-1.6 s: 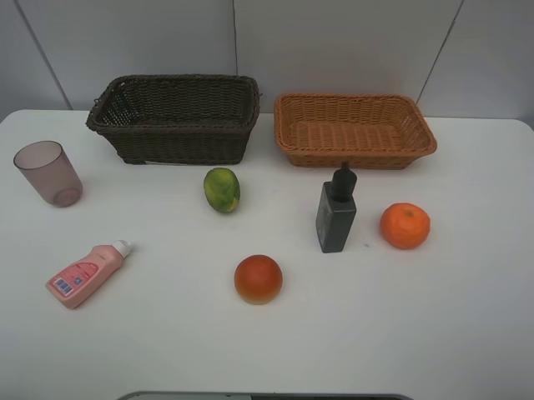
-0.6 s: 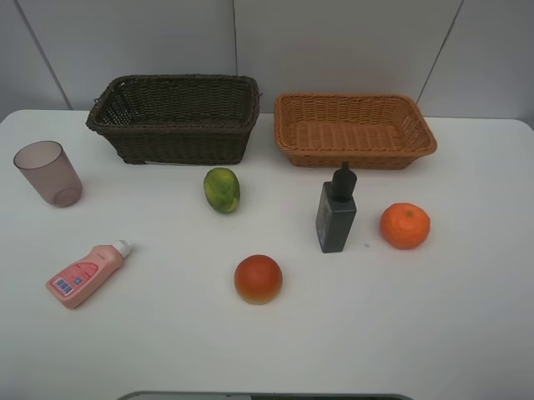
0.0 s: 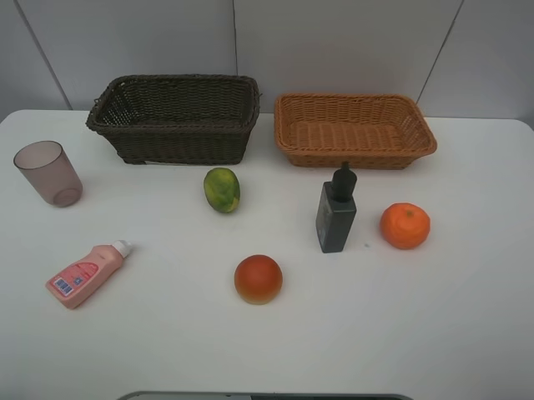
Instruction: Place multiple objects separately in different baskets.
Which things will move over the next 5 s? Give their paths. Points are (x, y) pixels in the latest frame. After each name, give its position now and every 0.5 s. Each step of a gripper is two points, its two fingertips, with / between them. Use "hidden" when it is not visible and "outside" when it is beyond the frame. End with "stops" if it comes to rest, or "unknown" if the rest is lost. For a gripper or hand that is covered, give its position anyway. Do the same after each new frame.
gripper: outside outside outside outside outside outside (476, 115)/(527, 123) (425, 150)/(474, 154) (417, 170)/(467, 169) (424, 189)/(476, 186) (422, 217)/(473, 213)

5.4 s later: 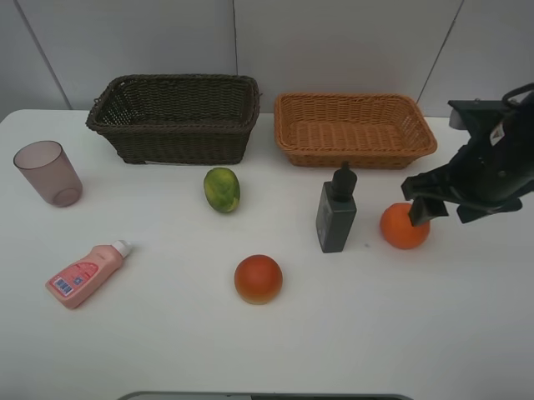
gripper: (413, 226)/(463, 223) (404, 214)/(462, 213) (387, 208)/(444, 210) (379, 213)/(440, 216) (375, 222)/(436, 224) (372, 228)/(432, 230) (370, 230)/(429, 232) (370, 237)/(428, 238) (369, 242)/(425, 243) (372, 242)/(423, 243) (375, 242)/(423, 242)

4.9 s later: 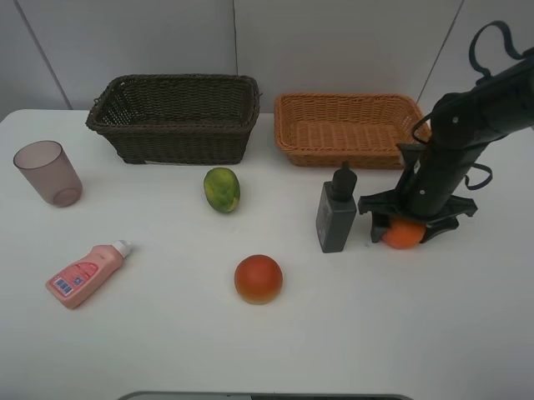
orange tangerine: (402, 226) (406, 222) (417, 166) (398, 122) (380, 116) (371, 122) (364, 131) (361, 117) stops
gripper: (375, 242)/(422, 242) (379, 238)/(427, 238) (388, 184)/(439, 182) (371, 138)/(418, 137) (356, 131)/(398, 130) (348, 134)/(390, 133) (343, 140)/(384, 138) (341, 139)/(386, 135) (338, 122)/(389, 118) (323, 108)/(383, 100) (320, 162)/(387, 150)

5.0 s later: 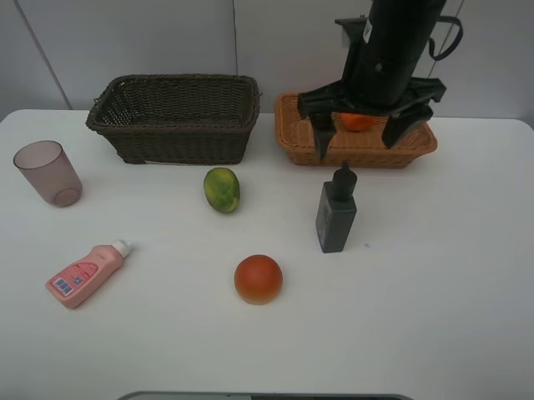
dark rectangular bottle: (336, 211) (336, 211) (336, 211) (336, 211) (336, 211) (335, 211) (335, 212) (335, 212) (335, 212) (305, 161) (269, 99)
gripper: (321, 160)/(388, 148) (310, 190)/(378, 179) (304, 200)/(369, 189) (300, 208)/(363, 196) (304, 211)/(360, 200) (313, 213)/(355, 203) (320, 214)/(350, 207) (320, 214)/(350, 207) (320, 215)/(350, 207) (290, 162)/(319, 154) (254, 100)/(283, 90)

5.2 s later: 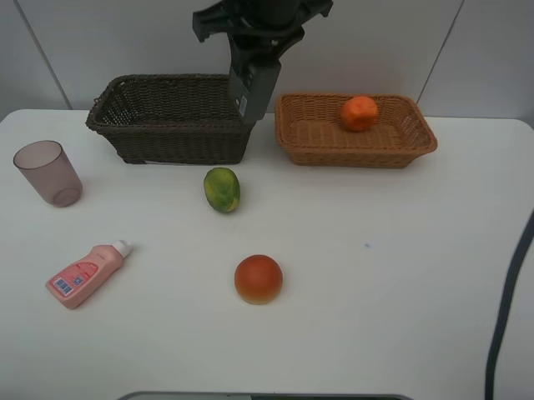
dark rectangular bottle: (255, 74) (209, 48) (200, 87) (203, 99) (204, 114) (181, 129) (176, 130) stops
gripper: (239, 75)/(269, 65) (196, 52)/(222, 45) (185, 98)/(210, 91) (190, 111)/(213, 104) (191, 123)/(215, 116) (195, 123)/(235, 104) (201, 88)/(249, 71) (232, 133)/(284, 117) (229, 185)/(284, 168) (217, 189)/(274, 177) (205, 182)/(264, 175)

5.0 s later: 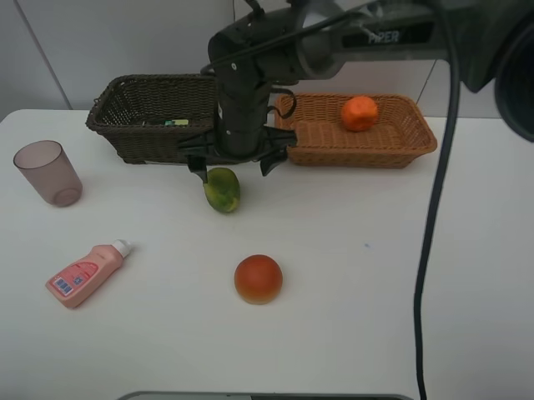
green mango: (222, 190) (222, 190) (222, 190) (225, 190) (229, 191) (229, 192) (237, 185) (266, 159) (293, 137) (309, 131) (325, 124)
gripper: (205, 182)/(264, 175) (192, 173)/(252, 171) (198, 191)/(255, 188) (203, 198)/(252, 194) (210, 200)/(248, 197) (210, 201)/(248, 198) (217, 195)/(255, 191) (244, 172)/(285, 165) (270, 151)/(312, 143) (287, 140)/(327, 134) (304, 129)/(342, 126)

